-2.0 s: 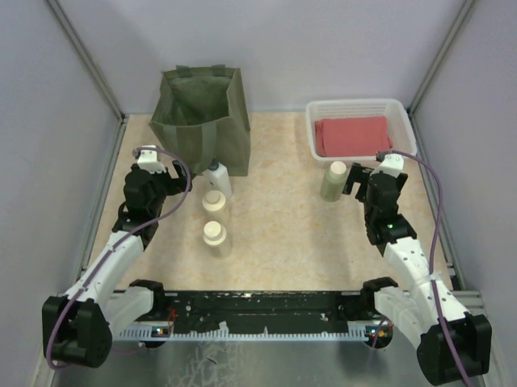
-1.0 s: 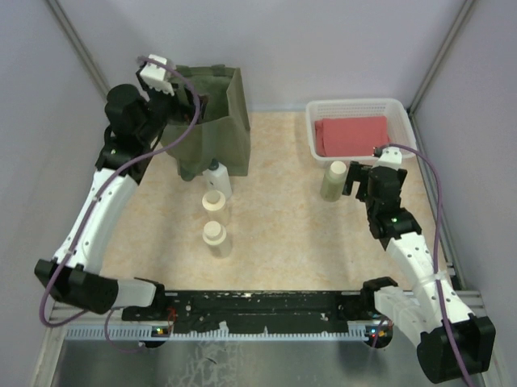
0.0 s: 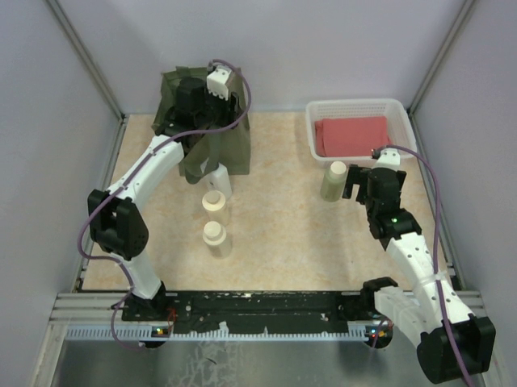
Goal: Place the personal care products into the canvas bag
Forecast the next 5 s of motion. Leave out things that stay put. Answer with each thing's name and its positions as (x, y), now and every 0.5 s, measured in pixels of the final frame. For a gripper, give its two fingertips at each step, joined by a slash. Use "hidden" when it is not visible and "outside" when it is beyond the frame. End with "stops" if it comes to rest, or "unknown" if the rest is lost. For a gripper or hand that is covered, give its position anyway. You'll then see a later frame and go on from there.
olive green canvas bag: (204, 122) (204, 121) (228, 129) (272, 156) (272, 158) stops
pale green bottle: (334, 181) (334, 181) (334, 181) (334, 181) (334, 181) (334, 181) (334, 181) (334, 181) (334, 181) (334, 182) (354, 163)
robot's left gripper: (229, 107)/(244, 113) (238, 110)/(239, 111) (253, 119)/(254, 120) (277, 149)/(278, 151) (294, 177)/(296, 182) (273, 154)/(290, 182) (195, 99)/(228, 110) (216, 109)/(242, 121) (225, 120)/(249, 132) (223, 121)/(247, 132) (230, 127)/(241, 132)
robot's right gripper: (351, 182)/(382, 187) (350, 182)/(381, 186) (349, 182)/(381, 186) (349, 182)/(380, 186) (350, 183)/(381, 187) (341, 181)/(371, 184) (333, 174)/(362, 177) (330, 175)/(358, 177) (326, 168)/(353, 171) (327, 172)/(347, 174) (344, 163)/(366, 164)

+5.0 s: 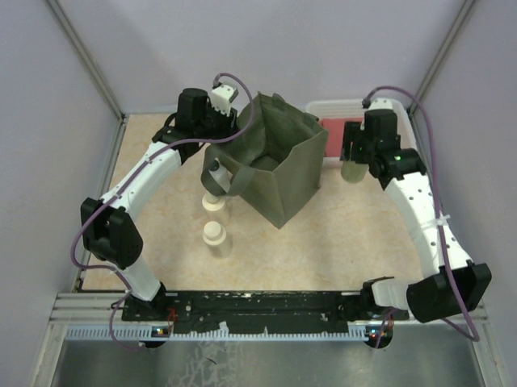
pale green bottle: (355, 163) (343, 103) (286, 106) (267, 140) (269, 155) hidden (274, 171) hidden hidden hidden hidden
robot's left gripper: (232, 127)/(240, 132) (234, 129)/(238, 131) (238, 130)/(240, 131) (240, 130)/(240, 130) (237, 130)/(237, 130) (238, 133)/(238, 133) (238, 132)/(238, 132) (239, 131)/(239, 131) stops
robot's right gripper: (346, 149)/(369, 150) (332, 74)/(357, 71) (266, 94)/(286, 86) (253, 132)/(271, 123) (257, 143)/(273, 135) (258, 147)/(275, 139) (255, 150)/(278, 138) (268, 118)/(300, 108) (246, 181)/(275, 163) (214, 248)/(236, 223) (201, 251)/(221, 226)

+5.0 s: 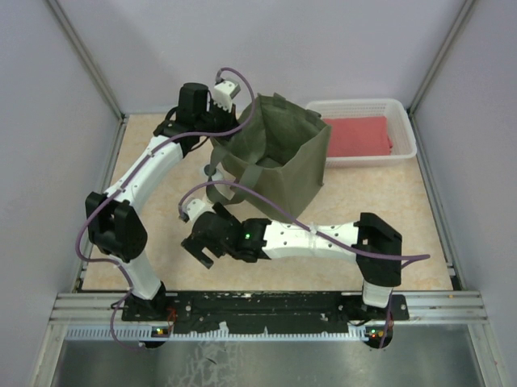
cream bottle: (217, 239) (217, 239) (217, 239) (217, 239) (217, 240) (222, 240) (257, 211) (283, 160) (276, 143) hidden hidden
robot's right gripper: (202, 252)/(222, 227) (202, 242)/(222, 219) (210, 249)/(228, 225) (207, 249)/(225, 225) (210, 245)/(222, 228) (221, 247)/(234, 230) (244, 228)/(262, 211) (280, 163)/(305, 147) (272, 134)/(293, 122) (267, 153)/(286, 143) (277, 167)/(295, 159)

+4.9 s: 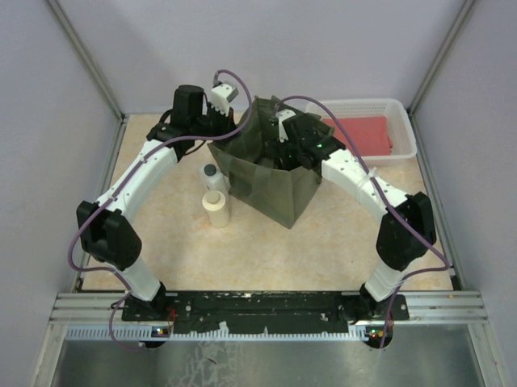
robot's right gripper: (277, 167)/(296, 159) (279, 158)/(297, 151) (283, 166)/(301, 158) (284, 172)/(301, 164) (280, 173)/(304, 162) (280, 144)/(309, 131) (262, 210)/(289, 186) (235, 241)/(254, 216) (211, 224)/(229, 200) (214, 220)/(231, 197) (207, 215)/(223, 192)

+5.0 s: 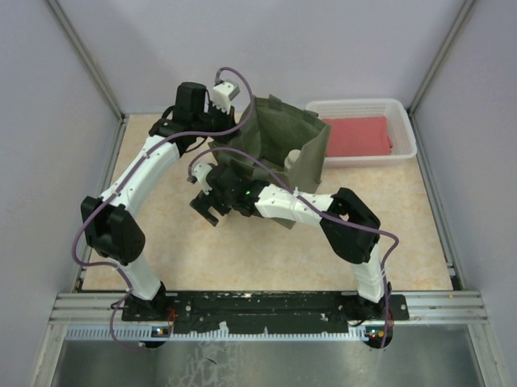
cream bottle: (216, 208) (216, 208) (224, 208) (266, 205) (278, 153) (263, 157) (251, 159) (250, 165) hidden (247, 170) (250, 172)
robot's right gripper: (206, 215)/(222, 193) (203, 211)/(215, 194) (210, 218)/(222, 202) (253, 212)/(271, 196) (280, 128)/(305, 115) (252, 155)/(270, 143) (240, 158)/(256, 147) (239, 167)/(254, 158) (240, 168)/(256, 159) (237, 166)/(260, 153) (249, 149)/(281, 131)

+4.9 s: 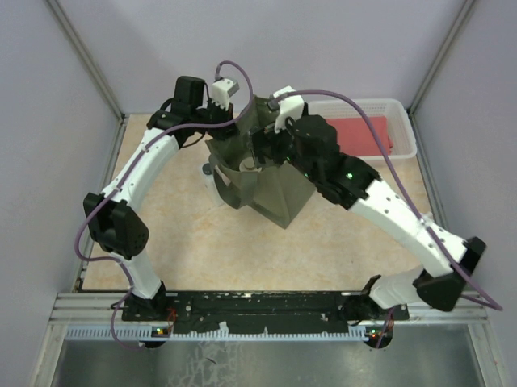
white bottle with dark cap: (215, 184) (215, 184) (215, 184) (215, 184) (215, 184) (215, 184) (215, 184) (217, 182) (225, 196) (234, 208) (237, 205)
robot's right gripper: (249, 143)/(280, 127) (217, 228)/(237, 199) (195, 238)/(206, 207) (189, 207)/(202, 178) (197, 194)/(213, 169) (207, 185)/(224, 161) (202, 187)/(217, 164) (207, 182)/(214, 173) (211, 195)/(218, 184) (223, 222)/(230, 208) (229, 210)/(237, 196)

